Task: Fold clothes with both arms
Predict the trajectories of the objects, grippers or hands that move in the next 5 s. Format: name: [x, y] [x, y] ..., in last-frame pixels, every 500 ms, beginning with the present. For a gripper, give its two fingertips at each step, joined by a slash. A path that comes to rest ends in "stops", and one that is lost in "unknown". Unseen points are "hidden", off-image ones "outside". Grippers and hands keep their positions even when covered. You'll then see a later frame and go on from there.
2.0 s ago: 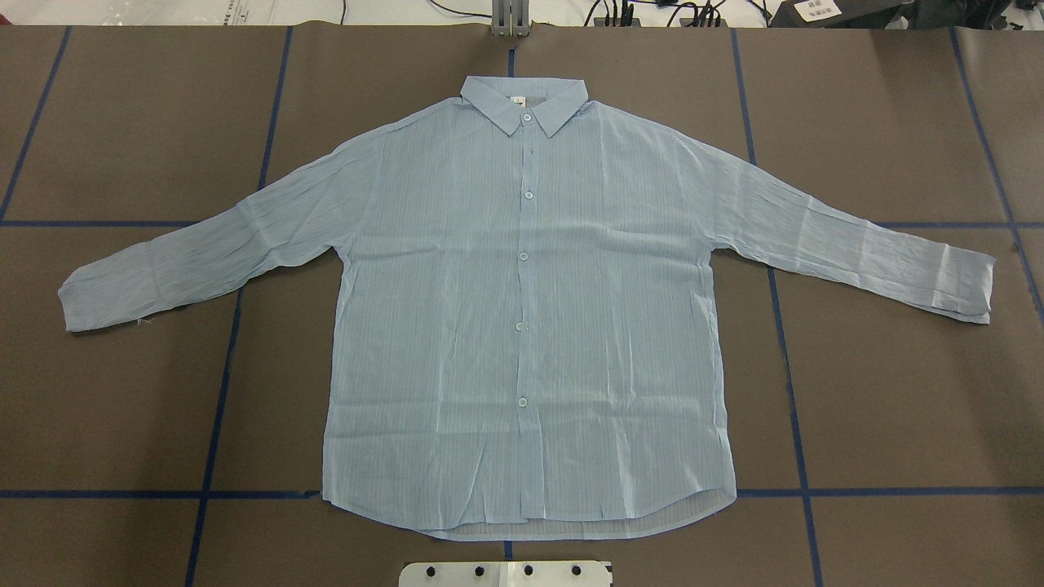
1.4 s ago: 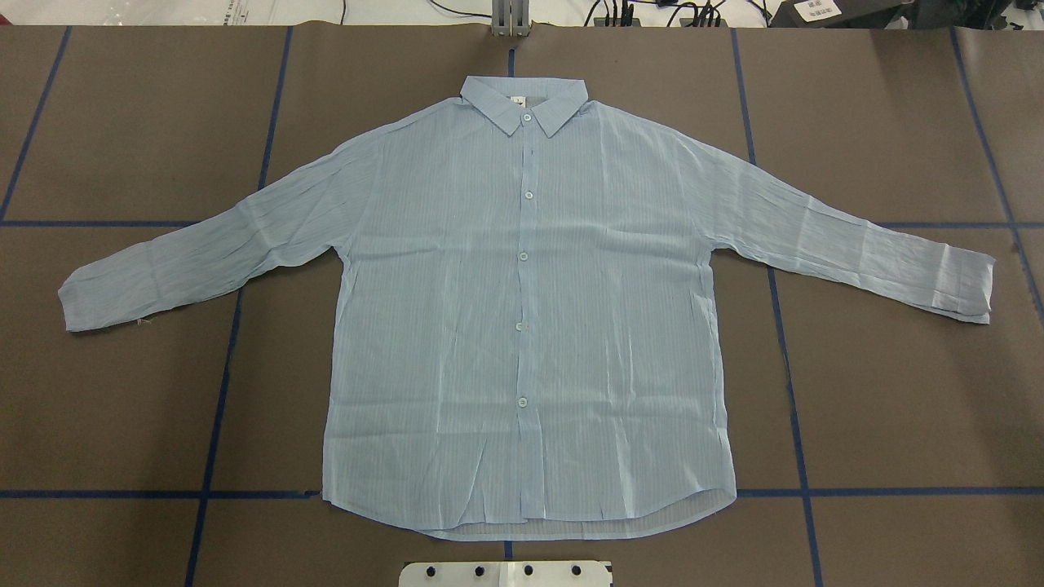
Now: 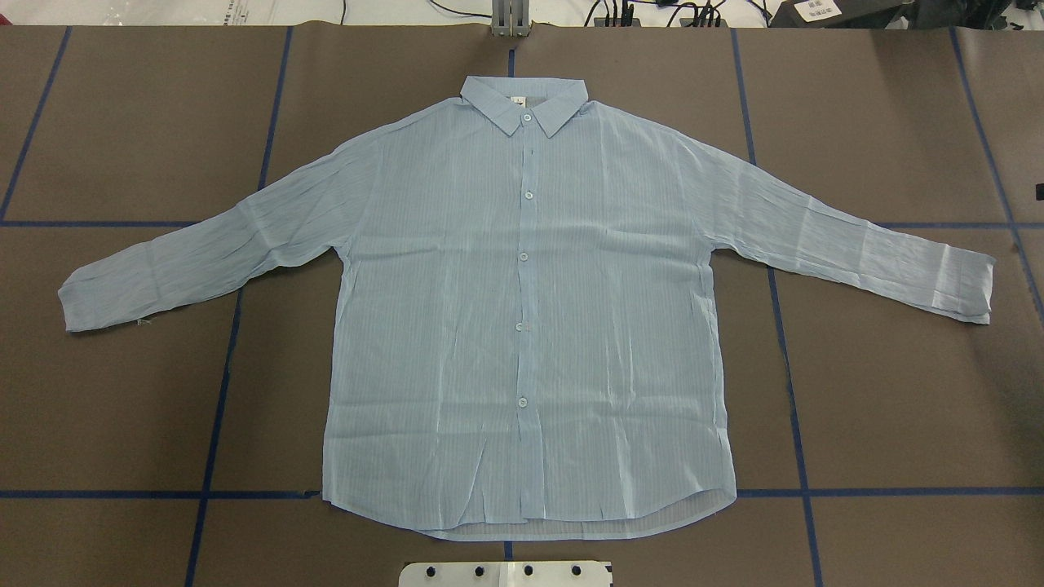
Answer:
light blue button-up shirt: [527, 303] [527, 303] [527, 303] [527, 303] [527, 303] [527, 303] [527, 303] [525, 303] [515, 304] [502, 306] [491, 307]
robot's right gripper: [1042, 193]/outside [972, 233]/[1025, 227] [963, 258]/[1007, 251] [960, 261]/[995, 255] [961, 254]/[977, 251] [959, 251]/[974, 248] [965, 247]/[966, 247] [934, 212]/[935, 212] [830, 148]/[831, 149] [655, 122]/[656, 122] [522, 114]/[523, 115]

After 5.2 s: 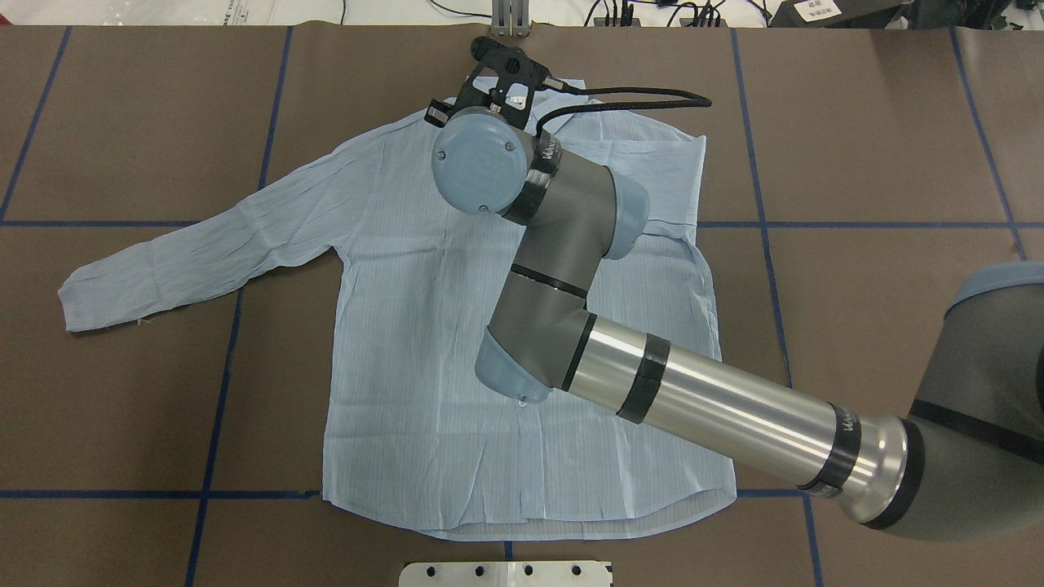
robot's left gripper: outside outside outside outside outside outside/[21, 218] [66, 268]/[98, 265] [80, 308]/[112, 306] [61, 321]/[94, 322] stops
robot's right gripper: [478, 125]/[479, 125] [436, 161]/[441, 163] [413, 130]/[463, 146] [472, 100]/[533, 117] [645, 67]/[710, 76] [860, 61]/[924, 60] [906, 73]/[971, 72] stops

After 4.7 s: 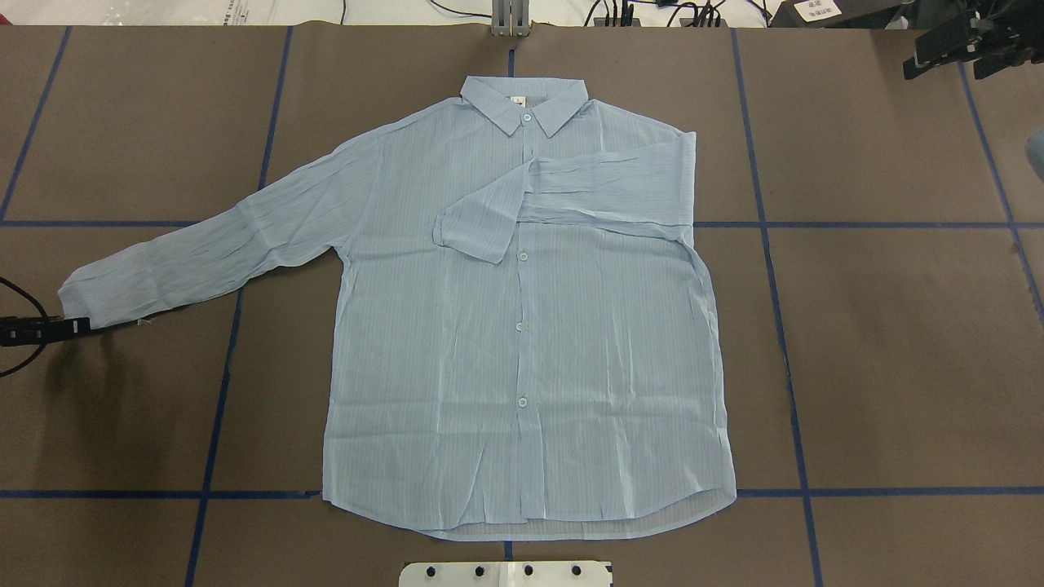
light blue button-up shirt: [486, 308] [486, 308] [492, 308] [499, 307] [506, 307] [518, 310] [525, 313] stops
robot's left gripper: [60, 323]/[90, 325] [64, 321]/[89, 322] [78, 318]/[78, 318] [92, 250]/[92, 250] [230, 142]/[230, 142] [419, 126]/[419, 126] [530, 194]/[530, 194] [583, 258]/[583, 258] [599, 278]/[601, 278] [597, 293]/[630, 297] [519, 266]/[578, 282]
robot's right gripper: [907, 72]/[973, 72] [908, 73]/[973, 72] [909, 75]/[974, 74] [909, 75]/[975, 75] [910, 76]/[976, 76] [911, 77]/[976, 78] [911, 77]/[976, 78] [911, 77]/[976, 78] [911, 78]/[976, 78] [906, 77]/[972, 79] [803, 124]/[870, 132]

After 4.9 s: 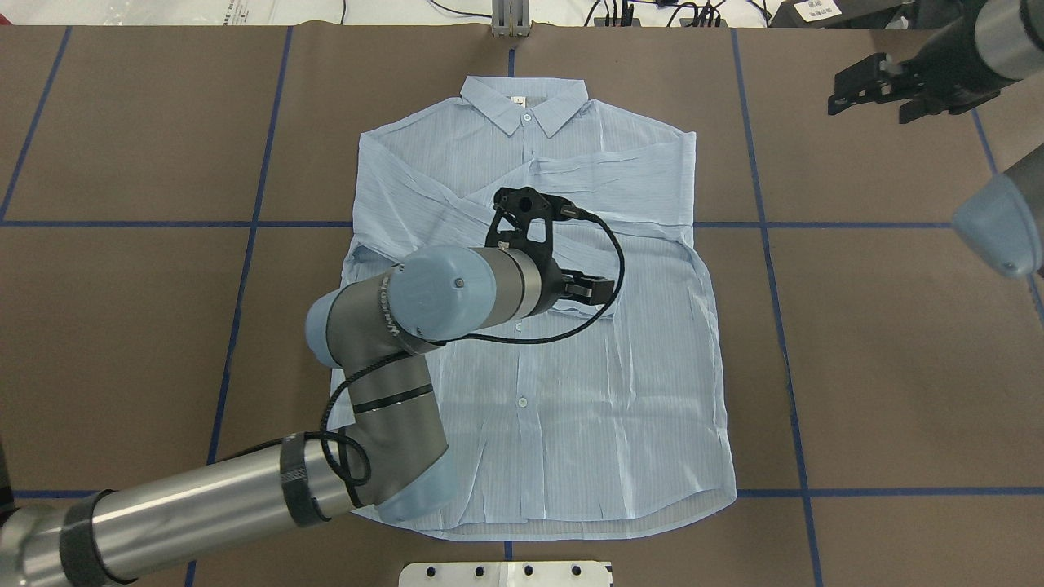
robot's left gripper: [536, 270]/[595, 284] [382, 276]/[437, 298] [293, 342]/[352, 352] [293, 417]/[355, 421] [297, 451]/[356, 455] [306, 476]/[359, 482] [320, 484]/[366, 490] [339, 480]/[346, 481] [341, 478]/[341, 478] [347, 478]/[348, 478] [349, 472]/[350, 472]
robot's right gripper: [825, 112]/[892, 119] [687, 230]/[752, 246] [658, 317]/[723, 333] [660, 323]/[725, 339] [659, 325]/[724, 341] [659, 328]/[724, 343] [658, 330]/[723, 345] [658, 330]/[723, 345] [664, 336]/[729, 351] [697, 368]/[759, 381] [705, 432]/[759, 440]

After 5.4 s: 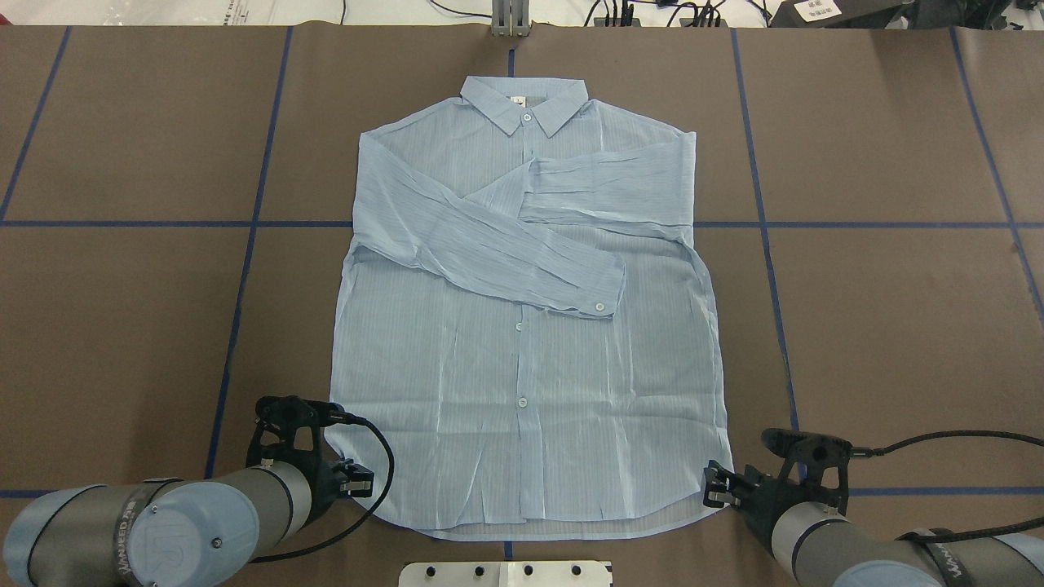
light blue button-up shirt: [528, 315] [528, 315] [528, 315] [528, 315] [528, 315] [528, 315] [528, 315] [535, 335] [539, 373] [529, 335] [533, 290]
robot's left gripper: [350, 465]/[350, 465] [349, 463]/[350, 463] [349, 463]/[350, 463] [351, 463]/[352, 463] [351, 463]/[352, 463] [352, 464]/[353, 464] [354, 464]/[354, 464] [349, 494]/[349, 495] [311, 513]/[311, 513] [328, 353]/[329, 353] [340, 241]/[340, 241]
robot's right gripper: [711, 466]/[744, 471] [712, 486]/[739, 489] [719, 487]/[743, 490] [717, 490]/[741, 492] [710, 487]/[731, 489] [720, 480]/[721, 480] [723, 480]/[724, 480] [768, 521]/[769, 521] [771, 512]/[772, 512] [724, 345]/[725, 345] [734, 196]/[735, 196]

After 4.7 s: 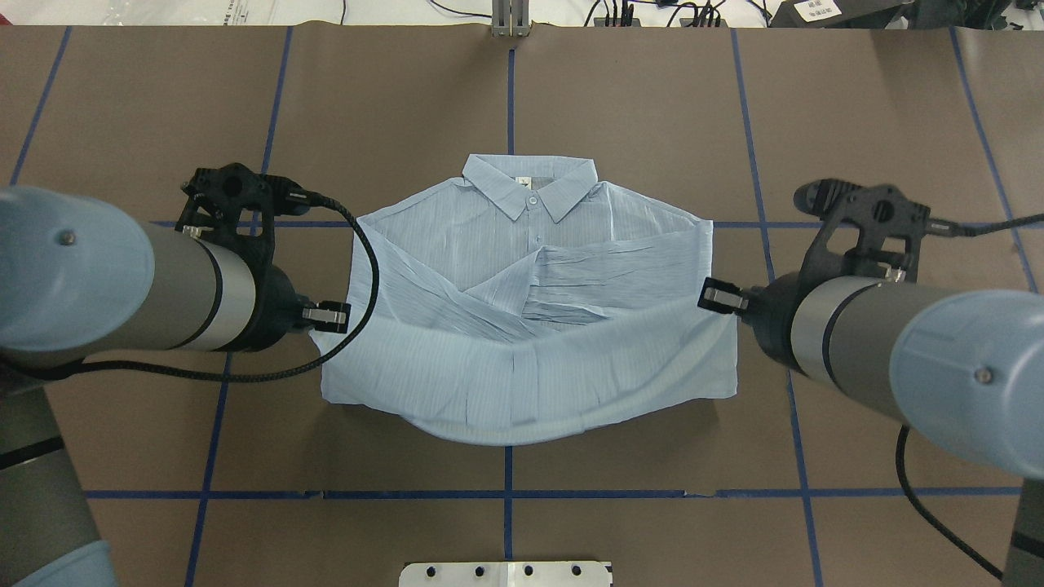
light blue button-up shirt: [528, 305] [534, 283] [536, 280] [536, 276] [534, 273] [533, 272] [533, 272] [533, 272] [533, 272] [532, 272] [512, 273]
robot's left gripper: [324, 310]/[324, 310] [352, 226]/[353, 226] [372, 209]/[372, 209] [368, 197]/[368, 197] [362, 201]/[363, 201] [360, 197]/[379, 200] [322, 226]/[378, 238] [326, 313]/[382, 322] [345, 342]/[385, 348] [360, 347]/[361, 347] [299, 295]/[300, 295]
robot's right gripper: [733, 291]/[733, 291] [721, 176]/[722, 176] [709, 168]/[710, 168] [722, 170]/[722, 170] [717, 183]/[718, 183] [692, 179]/[715, 185] [668, 174]/[727, 188] stops

